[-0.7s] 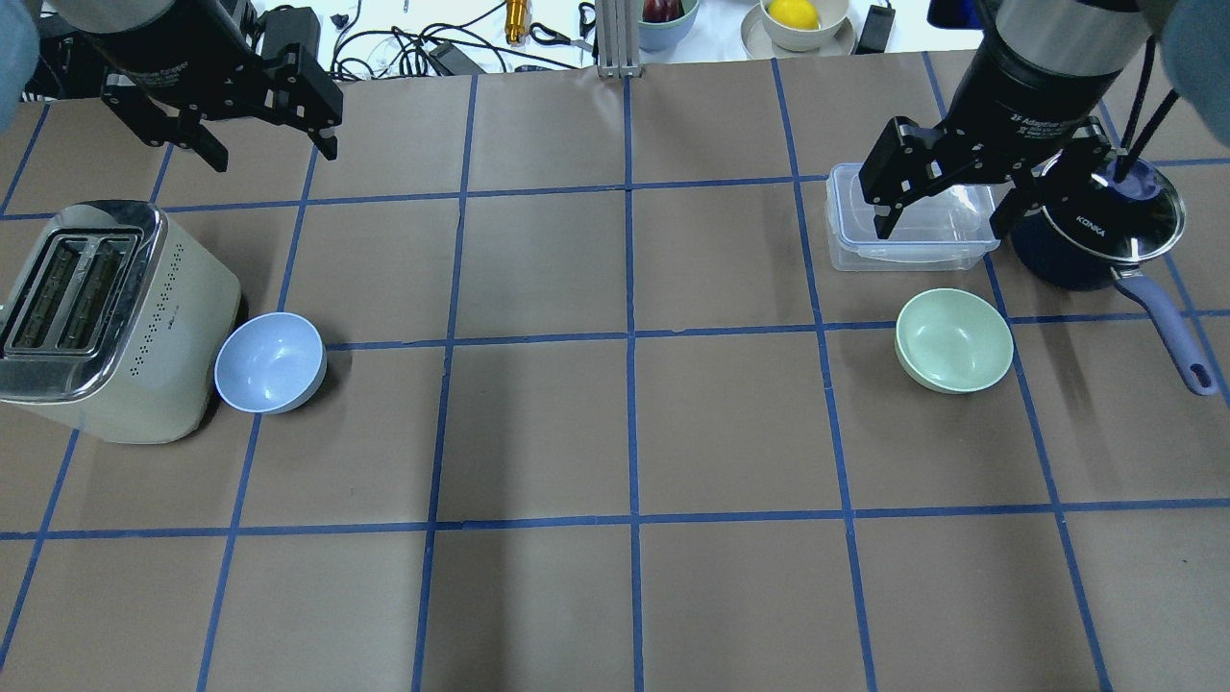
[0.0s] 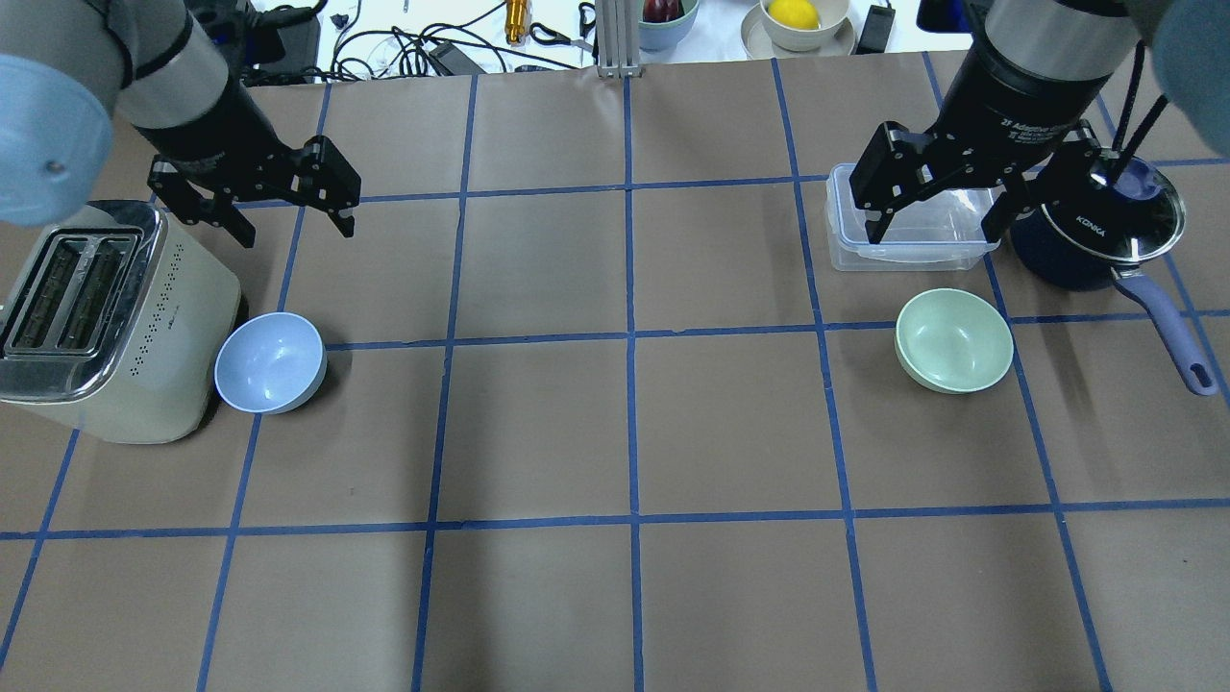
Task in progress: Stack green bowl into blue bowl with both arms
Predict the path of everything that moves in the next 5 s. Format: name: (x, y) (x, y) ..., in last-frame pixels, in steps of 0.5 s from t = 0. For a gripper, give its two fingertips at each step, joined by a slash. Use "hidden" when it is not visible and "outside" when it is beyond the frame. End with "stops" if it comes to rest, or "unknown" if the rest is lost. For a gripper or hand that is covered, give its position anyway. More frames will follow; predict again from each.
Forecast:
blue bowl: (269, 363) (269, 363) (269, 363) (271, 364) (310, 353) (412, 310) (512, 302) (612, 293) (635, 293) stops
green bowl: (953, 340) (953, 340) (953, 340) (953, 340) (953, 340) (954, 338) (960, 323) (966, 308) (956, 301) (916, 291) (838, 275)
robot's left gripper: (255, 239)/(346, 228) (274, 349)/(348, 339) (289, 383)/(357, 376) (309, 377)/(351, 375) (342, 358)/(346, 358) (474, 304)/(478, 304) (616, 296)/(619, 296) (670, 282)/(674, 282) (652, 270)/(669, 270) (534, 207)/(602, 205) (398, 188)/(478, 184)
robot's right gripper: (875, 236)/(981, 236) (929, 241)/(1034, 244) (996, 268)/(1084, 271) (986, 311)/(1061, 313) (968, 331)/(1039, 333) (973, 346)/(1011, 348) (998, 343)/(1001, 343) (1013, 316)/(1017, 316) (1007, 313)/(1010, 313) (968, 299)/(971, 299) (839, 281)/(843, 281)

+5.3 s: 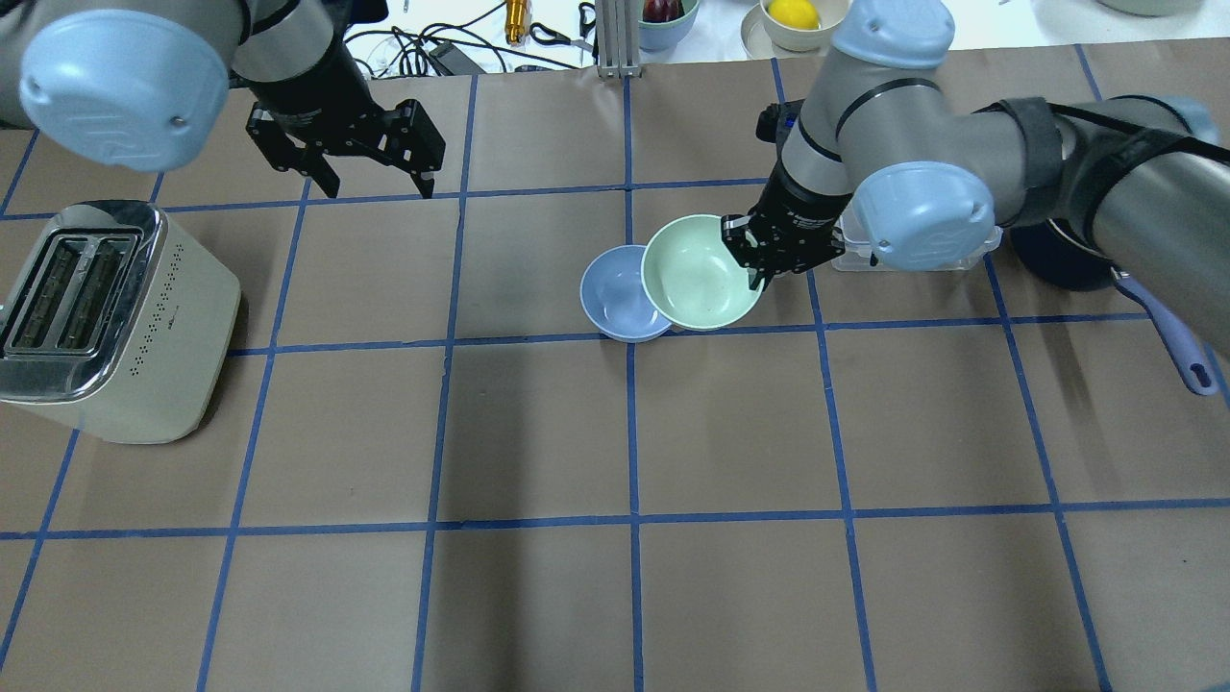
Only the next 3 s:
green bowl: (701, 273) (658, 273) (638, 276) stops
robot's left gripper: (342, 191)/(428, 191) (286, 194)/(379, 195) (266, 193)/(361, 195) (246, 197)/(342, 193) stops
robot's right gripper: (759, 283)/(762, 284) (703, 291)/(706, 291) (686, 280)/(689, 281) (674, 268)/(712, 274) (711, 243)/(793, 255) (817, 247)/(914, 257) (872, 245)/(978, 252)

